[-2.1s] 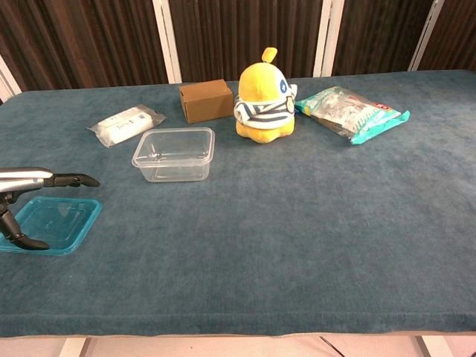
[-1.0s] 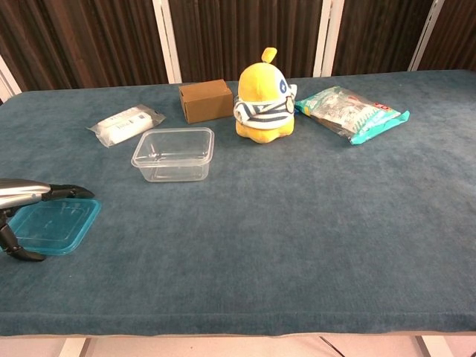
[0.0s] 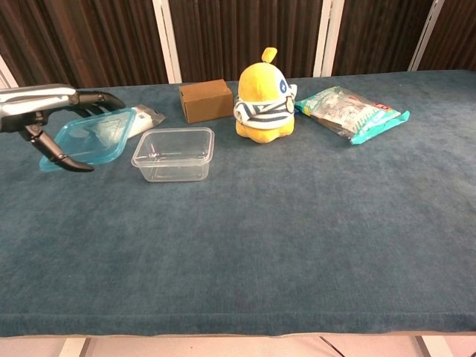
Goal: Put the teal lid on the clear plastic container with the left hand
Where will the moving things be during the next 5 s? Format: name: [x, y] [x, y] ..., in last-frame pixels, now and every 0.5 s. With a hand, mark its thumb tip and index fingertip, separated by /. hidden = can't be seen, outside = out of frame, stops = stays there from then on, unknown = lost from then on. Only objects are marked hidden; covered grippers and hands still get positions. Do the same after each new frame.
teal plastic lid: [89, 139] [154, 123] [179, 126] [182, 129] [177, 134] [177, 140] [177, 140] [174, 141] stops
left robot hand: [94, 169]/[125, 106] [165, 148]/[184, 96] [192, 148]/[206, 100] [196, 152]/[209, 103] [190, 157]/[203, 110] [191, 162]/[205, 116] [190, 162]/[204, 115] [186, 164]/[200, 114] [183, 165]/[199, 116] [181, 161]/[199, 112] [173, 155]/[199, 103]

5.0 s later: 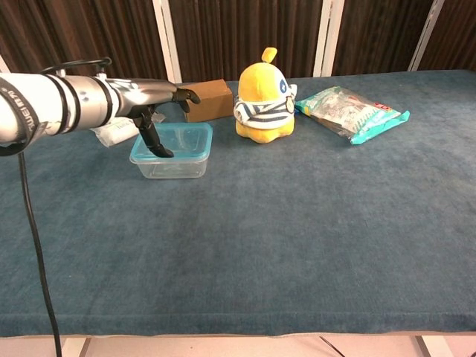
left robot hand: [173, 155]/[199, 103] [179, 128]/[203, 97] [182, 132]/[206, 110] [183, 136]/[207, 114] [177, 134]/[203, 110] [169, 140]/[200, 113] [166, 159]/[199, 132] [155, 158]/[187, 132] [129, 145]/[162, 118] [124, 150]/[155, 123] [128, 156]/[158, 130]

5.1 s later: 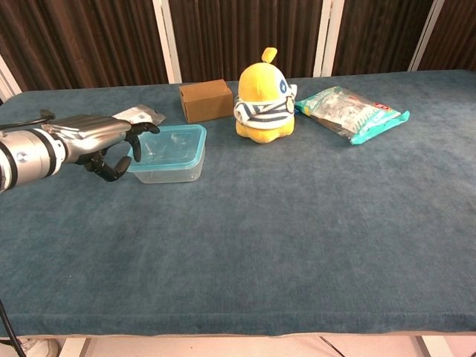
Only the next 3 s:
left robot hand: [129, 157]/[158, 132] [141, 127]/[169, 98] [144, 130]/[169, 104] [146, 138]/[171, 114] [146, 144]/[171, 120] [147, 147]/[171, 124] [133, 132]/[159, 81]

